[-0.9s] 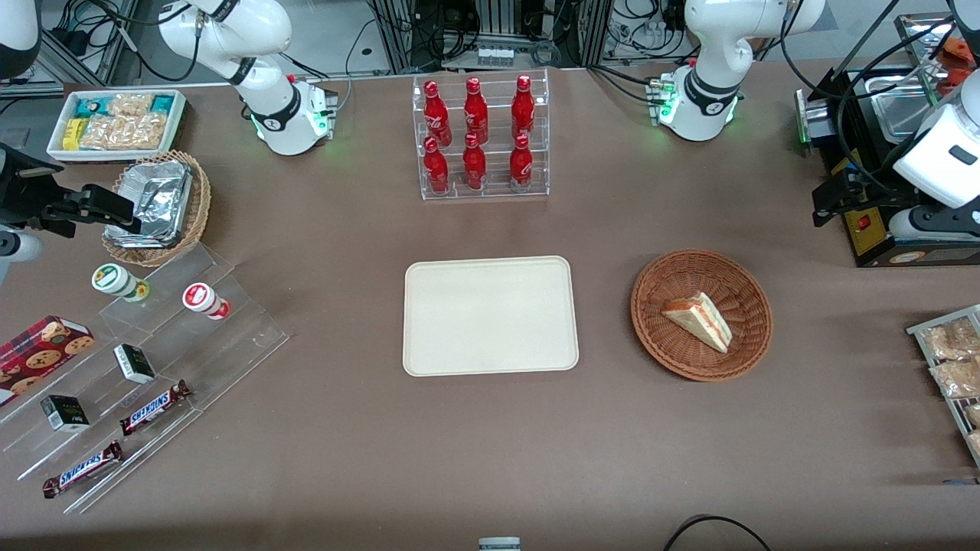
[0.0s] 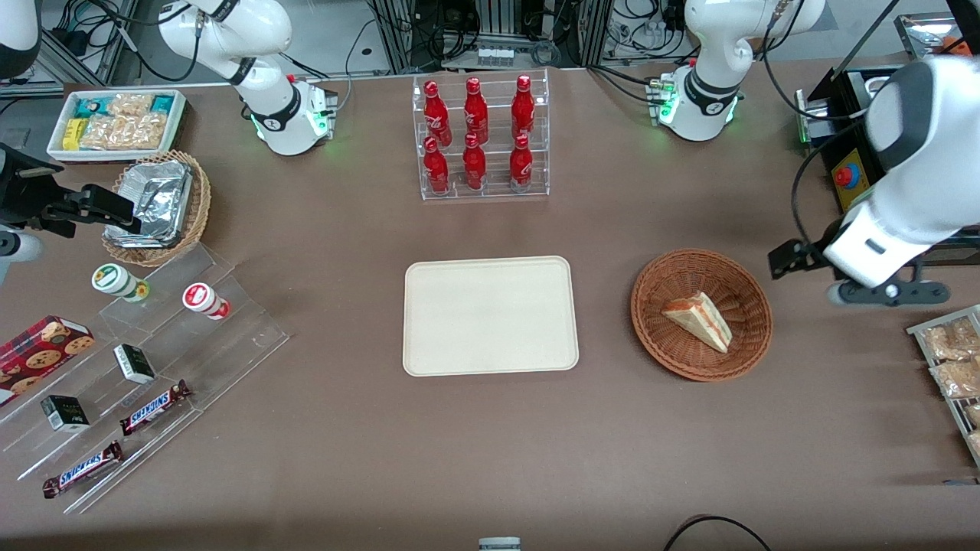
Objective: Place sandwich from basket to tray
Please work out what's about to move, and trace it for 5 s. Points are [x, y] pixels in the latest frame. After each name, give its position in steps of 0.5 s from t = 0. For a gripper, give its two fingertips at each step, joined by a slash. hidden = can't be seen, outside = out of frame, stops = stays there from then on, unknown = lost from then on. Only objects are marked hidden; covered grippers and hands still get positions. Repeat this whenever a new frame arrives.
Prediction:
triangular sandwich: [700, 320] [700, 320] [700, 320] [700, 320] [700, 320] [692, 319] [668, 317] [644, 315] [552, 320] [499, 320] [493, 315]
gripper: [776, 273]/[834, 273] [731, 302]/[772, 284] [700, 310]/[727, 281] [693, 317]/[714, 286] [688, 324]/[709, 294] [686, 325]/[703, 300] [698, 315]/[705, 306] [639, 296]/[646, 291] [526, 291]/[534, 289] [482, 292]/[489, 291] [481, 287]/[488, 288]

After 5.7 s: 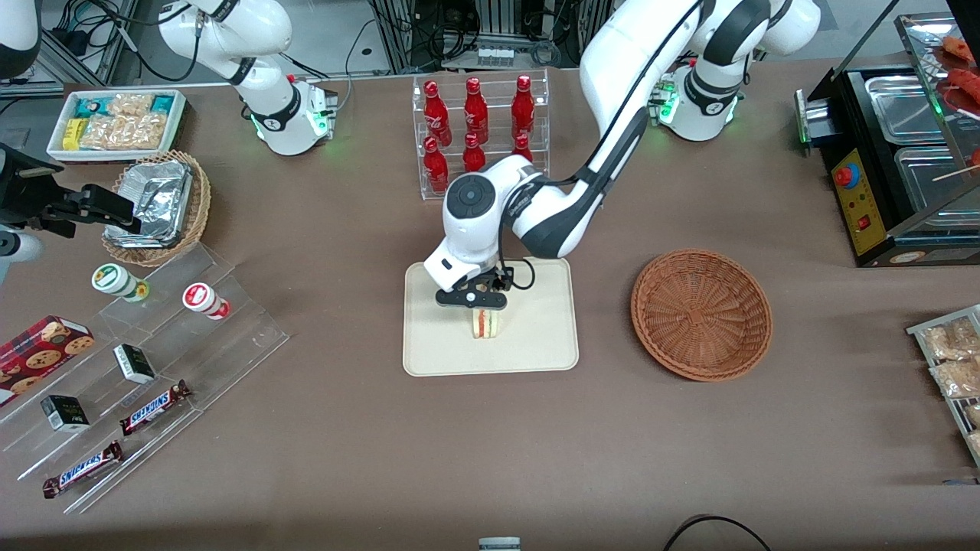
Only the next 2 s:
gripper: [463, 291]/[493, 293] [492, 297]/[542, 291] [643, 288]/[698, 273] [755, 239]/[818, 230] [821, 224]/[886, 225]

